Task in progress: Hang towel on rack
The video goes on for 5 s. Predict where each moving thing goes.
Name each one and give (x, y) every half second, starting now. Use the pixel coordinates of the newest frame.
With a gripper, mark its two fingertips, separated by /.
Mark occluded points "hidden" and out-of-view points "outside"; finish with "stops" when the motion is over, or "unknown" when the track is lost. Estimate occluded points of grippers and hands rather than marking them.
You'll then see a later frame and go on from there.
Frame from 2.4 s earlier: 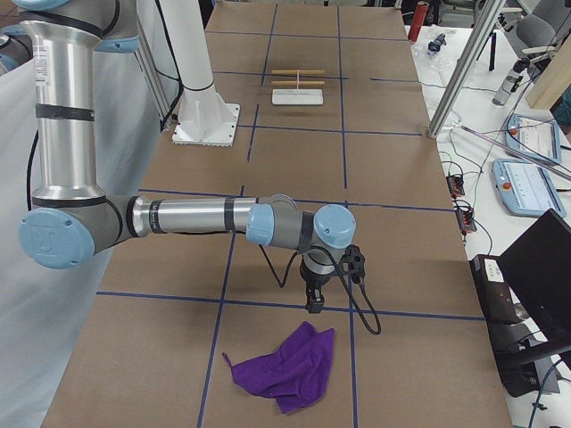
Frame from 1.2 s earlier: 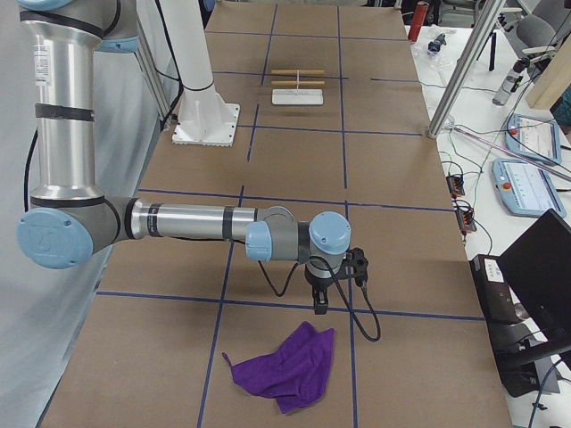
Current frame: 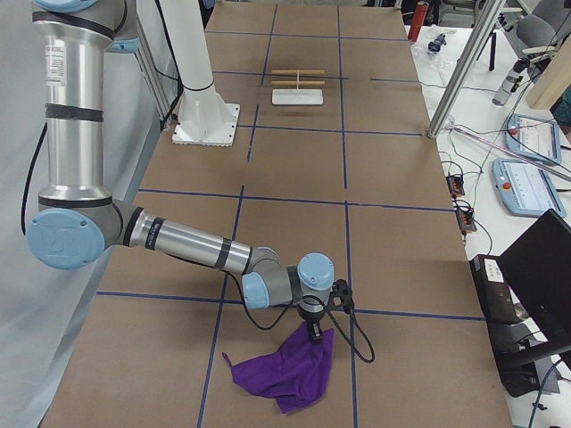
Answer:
purple towel: (293, 368) (293, 368) (293, 368) (295, 364) (302, 337) (316, 256) (324, 186) (315, 152) (305, 118) (303, 112) (301, 111)
robot's left gripper: outside outside outside outside outside outside outside/(336, 1) (338, 17)/(343, 18) (335, 34)/(343, 35) (319, 54)/(329, 56) (314, 69)/(325, 70)
robot's right gripper: (306, 312)/(313, 339) (313, 318)/(318, 339) (317, 325)/(322, 343) (320, 335)/(321, 338) (332, 304)/(332, 304) (338, 228)/(338, 229) (335, 147)/(335, 148) (328, 104)/(328, 104) (312, 83)/(312, 83) (306, 79)/(306, 79) (303, 77)/(304, 77)

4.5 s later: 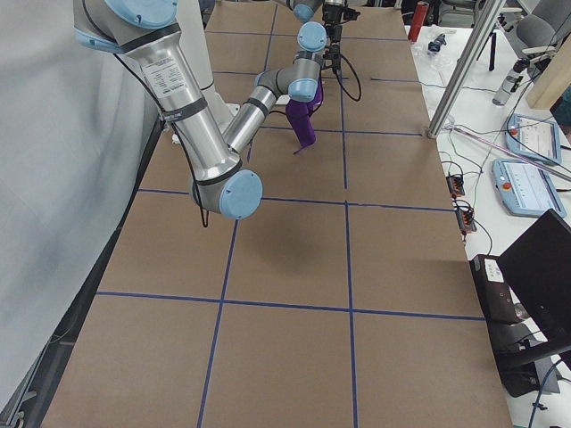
purple towel: (303, 112) (301, 111) (299, 110) (298, 110) (297, 111) (297, 112) (298, 111) (299, 106) (298, 89) (296, 71) (296, 78)
robot's left gripper: (320, 53)/(330, 55) (314, 68)/(325, 69) (315, 79)/(328, 78) (309, 89)/(321, 88) (306, 93)/(313, 93) (308, 93)/(309, 93) (309, 90)/(309, 90) (302, 77)/(302, 77) (299, 54)/(299, 54) (306, 40)/(306, 40) (305, 42)/(305, 42)
robot's right gripper: (306, 79)/(306, 79) (304, 77)/(304, 78) (301, 77)/(301, 77) (301, 76)/(301, 76) (301, 76)/(301, 76) (300, 76)/(301, 77) (301, 76)/(302, 80) (299, 82)/(301, 102) (303, 104)/(304, 128) (305, 125)/(306, 148) (306, 128)/(308, 151)

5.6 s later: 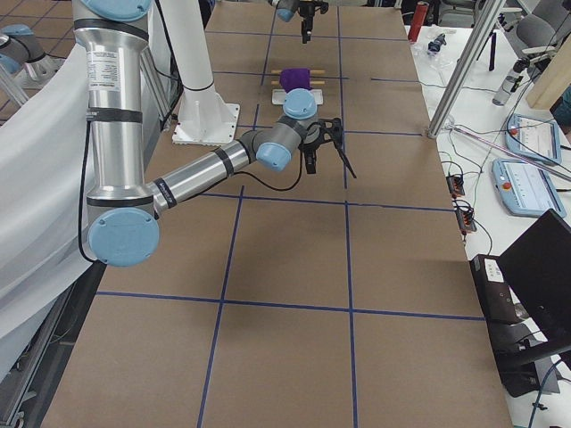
robot's left gripper: (304, 44)/(307, 42) (314, 38)/(315, 37) (327, 15)/(323, 21) outside/(324, 4) outside outside outside outside outside outside outside
robot's right gripper: (312, 147)/(313, 170) (322, 192)/(325, 217) (325, 243)/(329, 271) (325, 264)/(330, 293) (324, 267)/(329, 297) (322, 266)/(327, 296) (317, 272)/(320, 303) (319, 268)/(323, 298) (318, 268)/(323, 298) (318, 266)/(323, 296) (314, 261)/(319, 291)

